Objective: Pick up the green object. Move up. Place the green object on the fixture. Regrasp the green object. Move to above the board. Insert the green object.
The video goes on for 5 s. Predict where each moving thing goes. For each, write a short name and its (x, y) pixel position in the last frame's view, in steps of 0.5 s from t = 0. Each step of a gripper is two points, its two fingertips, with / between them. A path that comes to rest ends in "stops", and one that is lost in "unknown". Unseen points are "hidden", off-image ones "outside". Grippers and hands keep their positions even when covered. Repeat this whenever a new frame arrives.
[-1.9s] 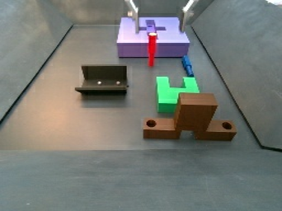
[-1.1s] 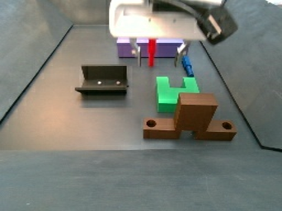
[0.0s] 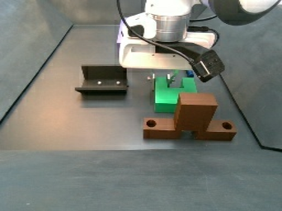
green U-shaped block: (176, 95) (178, 94) (179, 93) (182, 85) (185, 77) (171, 66) (154, 61) (140, 57) (128, 53) (121, 50) (119, 51)
gripper: (152, 87)/(165, 88) (154, 86)/(168, 87) (156, 86)/(169, 87) (158, 86)/(171, 87) (159, 68)/(174, 69) (147, 56)/(162, 57) (133, 49)/(148, 51) (118, 42)/(133, 44) (105, 35)/(120, 36) (94, 31)/(109, 31) (93, 34)/(108, 33)

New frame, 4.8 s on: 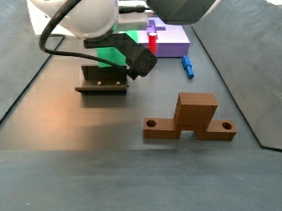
green U-shaped block: (118, 48) (110, 45) (102, 53) (102, 65) (102, 69) stops
gripper: (92, 31)/(107, 30) (86, 31)/(102, 31) (82, 33)/(97, 35) (83, 45)/(97, 46) (83, 52)/(97, 53) (74, 52)/(104, 55) (62, 35)/(95, 39) (52, 33)/(85, 36) (45, 35)/(81, 36) (42, 34)/(80, 37) (43, 32)/(82, 37)

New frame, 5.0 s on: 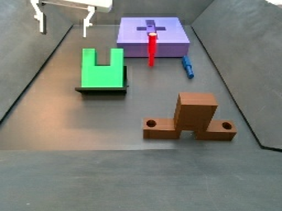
green U-shaped block: (102, 70) (102, 70) (102, 70) (101, 69) (100, 69) (100, 68) (97, 61) (93, 42) hidden hidden hidden
gripper: (43, 32)/(82, 37) (51, 36)/(88, 42) (63, 45)/(96, 50) (69, 61)/(102, 63) (79, 61)/(94, 62) (79, 61)/(94, 62) (78, 60)/(93, 61) (70, 39)/(86, 40) outside outside outside

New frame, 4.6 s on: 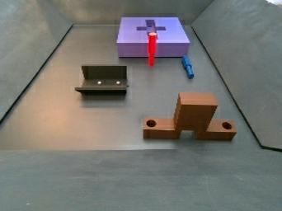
green U-shaped block: hidden hidden hidden hidden hidden hidden (159, 0) (156, 0) (154, 0) (149, 3) (148, 8)

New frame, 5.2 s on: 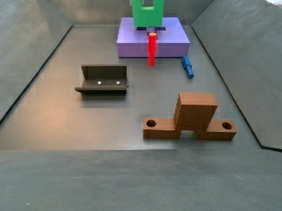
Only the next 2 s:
green U-shaped block: (148, 11) (149, 15) (150, 15) stops
gripper: (130, 3)/(141, 3) (131, 7)/(142, 7) (137, 7)/(148, 7) (135, 7)/(145, 8) (134, 12)/(145, 12)

